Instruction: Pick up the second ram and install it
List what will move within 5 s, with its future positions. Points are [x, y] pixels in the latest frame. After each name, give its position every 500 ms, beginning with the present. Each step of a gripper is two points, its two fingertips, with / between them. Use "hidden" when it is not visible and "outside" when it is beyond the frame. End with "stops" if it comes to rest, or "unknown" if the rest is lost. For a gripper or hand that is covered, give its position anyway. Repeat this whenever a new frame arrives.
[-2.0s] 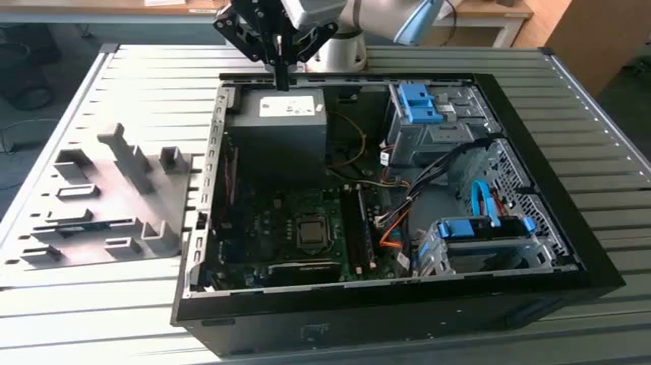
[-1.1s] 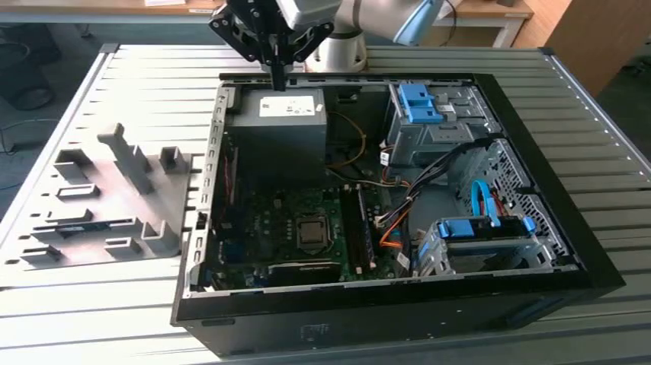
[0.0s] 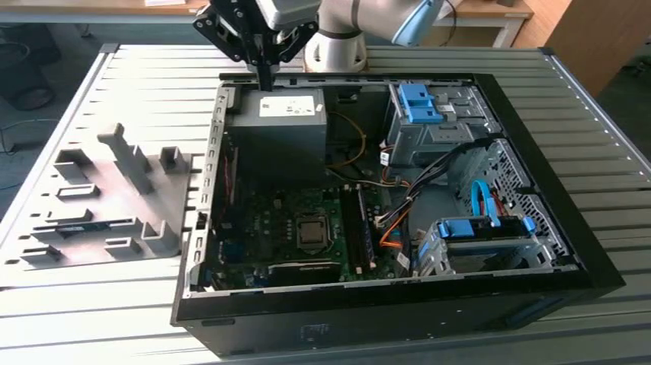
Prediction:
gripper: [266, 88]/[266, 88] [260, 88]/[260, 88] [251, 88]/[251, 88] [242, 89]/[242, 89] [234, 89]/[233, 89] [224, 90]/[224, 90] [217, 90]/[217, 90] [209, 90]/[209, 90] [203, 91]/[203, 91] [195, 91]/[195, 91] [186, 92]/[186, 92]

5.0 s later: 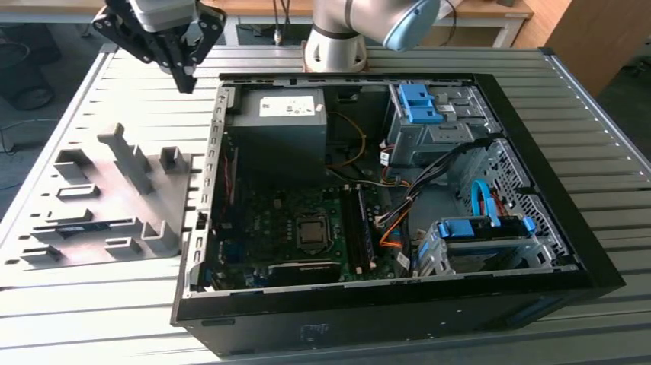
gripper: [186, 92]/[186, 92] [179, 92]/[179, 92] [172, 93]/[172, 93] [164, 94]/[164, 94] [157, 94]/[157, 94] [150, 95]/[150, 95] [143, 95]/[142, 95] [135, 96]/[134, 96] [127, 96]/[127, 96] [118, 97]/[118, 97] [109, 98]/[108, 98]

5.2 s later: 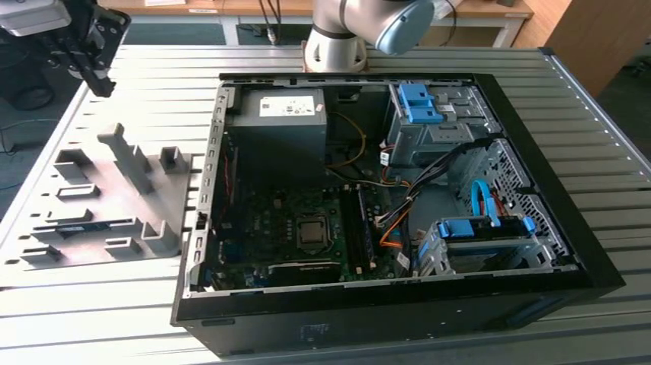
gripper: [105, 98]/[105, 98] [96, 99]/[96, 99] [86, 101]/[86, 101] [74, 106]/[74, 106] [64, 114]/[63, 114] [55, 121]/[54, 121] [49, 127]/[49, 127] [44, 132]/[44, 132] [45, 139]/[44, 139] [46, 146]/[46, 146] [47, 154]/[47, 154]

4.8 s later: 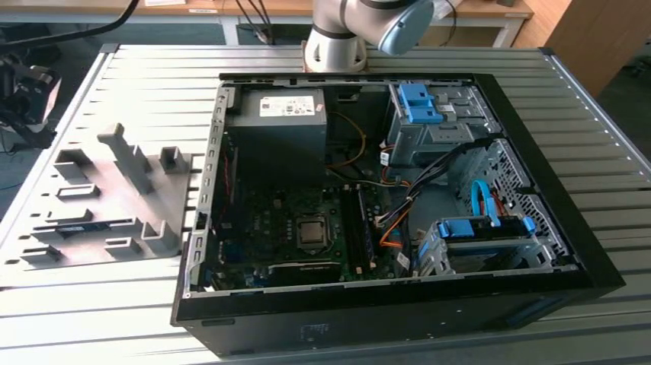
gripper: [46, 151]/[46, 151] [49, 158]/[48, 158] [50, 165]/[50, 165] [52, 171]/[52, 171] [53, 176]/[53, 176] [54, 182]/[54, 182] [55, 187]/[55, 187] [56, 191]/[56, 191] [57, 194]/[57, 194] [58, 198]/[58, 198] [60, 202]/[60, 202]

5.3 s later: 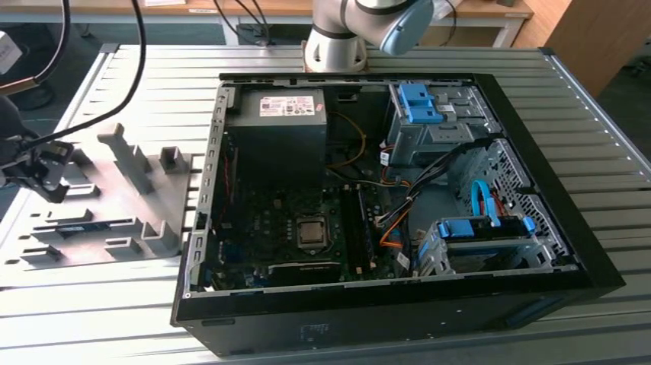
gripper: [61, 204]/[61, 204] [62, 208]/[62, 208] [63, 211]/[63, 211] [63, 214]/[63, 214] [64, 217]/[64, 217] [66, 219]/[65, 219] [67, 222]/[67, 222] [69, 224]/[68, 224] [70, 227]/[70, 227] [73, 230]/[73, 230] [76, 233]/[76, 233]

